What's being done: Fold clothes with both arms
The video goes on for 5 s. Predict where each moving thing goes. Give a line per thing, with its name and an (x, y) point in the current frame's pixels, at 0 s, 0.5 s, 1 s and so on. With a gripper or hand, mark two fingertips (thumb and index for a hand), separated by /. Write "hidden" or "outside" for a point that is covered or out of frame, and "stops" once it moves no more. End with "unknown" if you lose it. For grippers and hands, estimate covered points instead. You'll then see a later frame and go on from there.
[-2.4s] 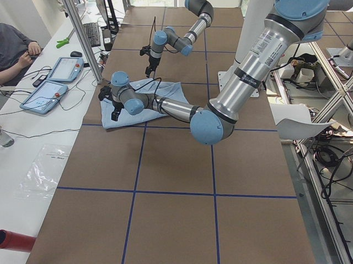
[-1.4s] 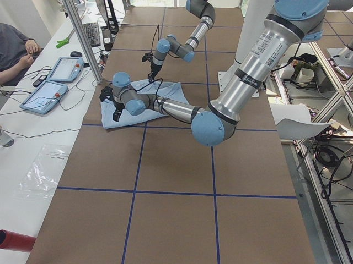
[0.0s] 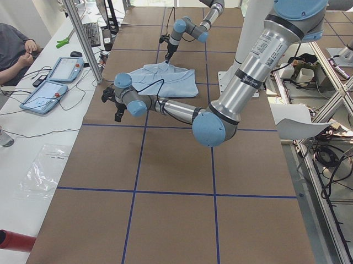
robot's left gripper: (119, 121)/(125, 109) (120, 121)/(126, 109) (120, 121)/(126, 110) (121, 121)/(126, 110) (121, 121)/(127, 110) (121, 121)/(127, 110) (121, 121)/(127, 110) (122, 121)/(128, 110) (122, 120)/(128, 109) (123, 120)/(128, 108) (140, 114)/(145, 102)
robot's right gripper: (167, 63)/(167, 63) (166, 61)/(169, 56) (160, 70)/(162, 61) (159, 80)/(160, 70) (162, 84)/(162, 73) (162, 85)/(162, 74) (162, 82)/(160, 72) (159, 74)/(157, 63) (162, 60)/(159, 49) (164, 53)/(161, 43) (167, 55)/(166, 47)

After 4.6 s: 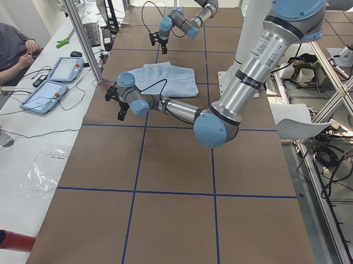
robot's left gripper: (123, 119)/(129, 108) (144, 113)/(147, 101) (174, 102)/(175, 90) (189, 97)/(188, 86) (195, 96)/(193, 89) (198, 97)/(197, 90) (197, 93)/(197, 93) (197, 94)/(196, 91) (195, 97)/(193, 88) stops
robot's right gripper: (164, 54)/(161, 44) (167, 55)/(167, 47) (171, 53)/(172, 47) stops

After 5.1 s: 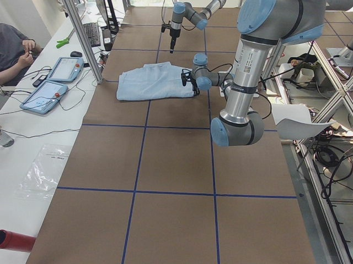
robot's right gripper: (172, 53)/(173, 48) (173, 55)/(175, 50) (181, 59)/(187, 55) (190, 69)/(197, 65) (191, 72)/(198, 69) (189, 73)/(196, 70) (188, 75)/(195, 72) (188, 75)/(194, 73) (189, 75)/(192, 74) stops

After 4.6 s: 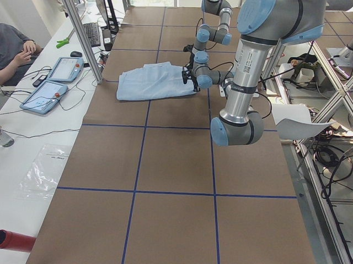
light blue shirt: (158, 82) (162, 81) (167, 80) (176, 78) (173, 78) (168, 79) (165, 80) (163, 80) stops
human hand on the left: (29, 52)/(31, 54) (28, 51)/(31, 54) (28, 51)/(30, 54) (28, 51)/(31, 53) (28, 51)/(31, 54) (28, 51)/(31, 54) (28, 51)/(31, 54) (28, 51)/(31, 54) (28, 51)/(31, 54) (31, 51)/(34, 54) (37, 52)/(40, 55)
human hand on the right: (24, 48)/(27, 53) (24, 48)/(27, 53) (24, 48)/(27, 53) (25, 48)/(28, 53) (24, 48)/(27, 53) (24, 48)/(27, 53) (24, 48)/(27, 53) (24, 48)/(27, 53) (24, 48)/(27, 53) (24, 46)/(26, 50) (22, 41)/(24, 45)
robot's left gripper: (195, 91)/(195, 91) (196, 88)/(196, 88) (201, 78)/(201, 78) (207, 69)/(207, 69) (191, 69)/(191, 69) (168, 72)/(168, 72) (154, 80)/(154, 80) (147, 85)/(147, 85) (144, 87)/(144, 87) (143, 90)/(143, 87) (141, 94)/(145, 84)
robot's right gripper: (190, 74)/(190, 74) (190, 73)/(190, 73) (201, 63)/(201, 63) (205, 55)/(205, 55) (189, 57)/(189, 57) (173, 59)/(173, 59) (160, 65)/(160, 65) (154, 69)/(155, 69) (152, 69)/(152, 69) (150, 70)/(152, 68) (149, 70)/(155, 65)

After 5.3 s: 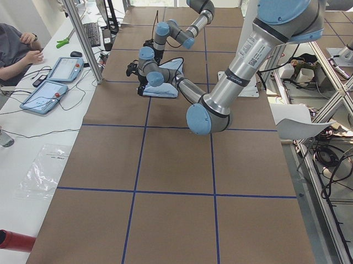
human hand on the right: (21, 38)/(23, 42) (26, 39)/(28, 40) (31, 40)/(33, 38) (27, 38)/(26, 38) (19, 34)/(15, 38) (20, 39)/(19, 44) (19, 42)/(19, 47) (16, 40)/(12, 44) (16, 40)/(13, 44) (17, 41)/(14, 45) (18, 41)/(15, 46)
robot's left gripper: (141, 95)/(146, 85) (141, 97)/(146, 86) (142, 96)/(146, 86) (143, 94)/(148, 83) (144, 92)/(148, 82) (144, 92)/(148, 82) (153, 95)/(156, 85) (163, 94)/(165, 85) (166, 91)/(167, 89) (167, 91)/(168, 90) (168, 93)/(168, 93)
robot's right gripper: (152, 71)/(158, 65) (165, 66)/(169, 60) (175, 67)/(178, 59) (178, 68)/(181, 60) (179, 69)/(182, 62) (178, 69)/(180, 62) (170, 61)/(172, 54) (166, 55)/(168, 48) stops

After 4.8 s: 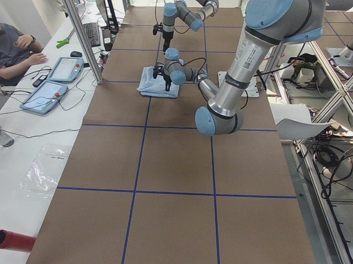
human hand on the left: (42, 53)/(47, 58) (42, 53)/(47, 58) (42, 53)/(47, 58) (42, 53)/(47, 58) (42, 53)/(47, 58) (36, 49)/(40, 54) (30, 45)/(34, 49) stops
human hand on the right: (18, 41)/(14, 46) (19, 42)/(17, 47) (20, 42)/(20, 48) (22, 43)/(23, 49) (23, 42)/(24, 48) (24, 41)/(27, 47) (26, 39)/(29, 45) stops
robot's left gripper: (167, 91)/(167, 91) (169, 96)/(169, 96) (169, 96)/(170, 91) (162, 98)/(167, 88) (149, 122)/(158, 112) (152, 157)/(162, 144) (159, 174)/(166, 157) (168, 181)/(174, 163) (172, 185)/(178, 166) (173, 187)/(178, 168) (174, 188)/(179, 169)
robot's right gripper: (166, 55)/(168, 48) (166, 55)/(168, 48) (165, 53)/(167, 46) (159, 36)/(160, 29) (166, 16)/(164, 10) (180, 5)/(178, 0) (185, 5)/(184, 0) stops

